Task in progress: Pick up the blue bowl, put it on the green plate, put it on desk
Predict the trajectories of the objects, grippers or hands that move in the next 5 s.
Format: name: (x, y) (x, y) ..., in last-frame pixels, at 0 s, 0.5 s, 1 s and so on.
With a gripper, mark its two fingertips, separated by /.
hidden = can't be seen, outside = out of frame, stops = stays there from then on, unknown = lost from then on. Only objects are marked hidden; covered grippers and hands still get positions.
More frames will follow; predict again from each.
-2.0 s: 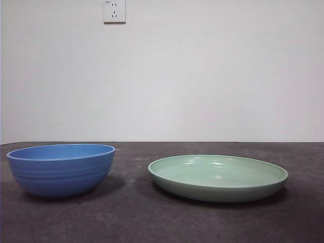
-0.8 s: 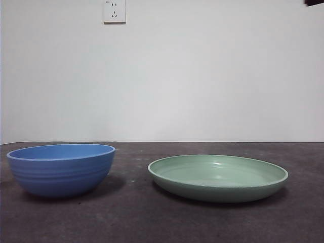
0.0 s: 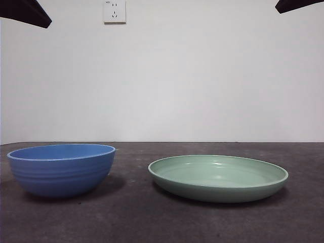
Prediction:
blue bowl: (61, 170) (61, 170) (61, 170) (61, 170) (61, 170) (60, 168) (58, 152) (74, 130) (140, 125) (195, 137) (211, 150)
left gripper: (50, 25)/(78, 0) (39, 46)/(71, 0) (34, 53)/(68, 3) (5, 101)/(50, 72) (1, 147)/(52, 122) (6, 172)/(42, 153) (16, 153)/(20, 150) (32, 131)/(37, 129) (101, 127)/(105, 124) (155, 135)/(160, 133) (170, 145)/(175, 143)
right gripper: (254, 0)/(278, 11) (263, 0)/(295, 33) (265, 0)/(297, 36) (275, 3)/(315, 49) outside outside outside outside outside outside outside

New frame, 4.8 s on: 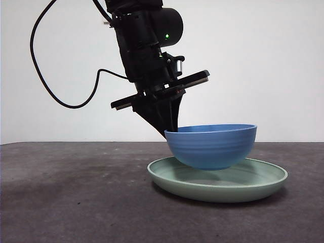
blue bowl: (211, 146) (212, 156) (210, 160) stops
left gripper: (170, 142)/(175, 140) (171, 151)/(176, 148) (147, 139)/(189, 131) (120, 62)/(167, 43) (39, 17)/(85, 4) (24, 35)/(67, 0) (29, 39)/(69, 0) (35, 35)/(72, 0) (37, 34)/(74, 0) stops
right gripper: outside outside outside outside outside (306, 43)/(323, 66) (295, 69)/(323, 93) (276, 118)/(323, 143) (268, 146)/(306, 165) (262, 166)/(287, 177) (259, 175)/(275, 175)

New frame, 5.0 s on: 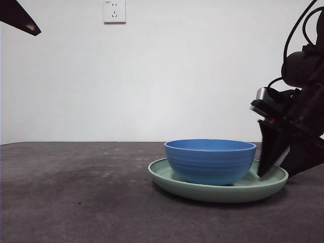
blue bowl: (210, 161) (210, 161) (183, 138) (129, 146) (129, 157) (130, 166) stops
green plate: (218, 178) (219, 177) (189, 153) (132, 164) (133, 175) (134, 183) stops
left gripper: (38, 34)/(75, 0) (38, 34)/(75, 0) (39, 34)/(75, 0) (41, 33)/(77, 0) (44, 31)/(80, 0) (47, 30)/(83, 0) (52, 30)/(88, 0) (60, 48)/(97, 5) (81, 63)/(98, 43) (90, 59)/(96, 54) (65, 19)/(71, 12)
right gripper: (260, 176)/(275, 175) (265, 175)/(272, 176) (237, 153)/(243, 155) (190, 160)/(197, 162) (194, 146)/(216, 159) (210, 106)/(249, 129) (236, 45)/(286, 73) outside outside outside outside

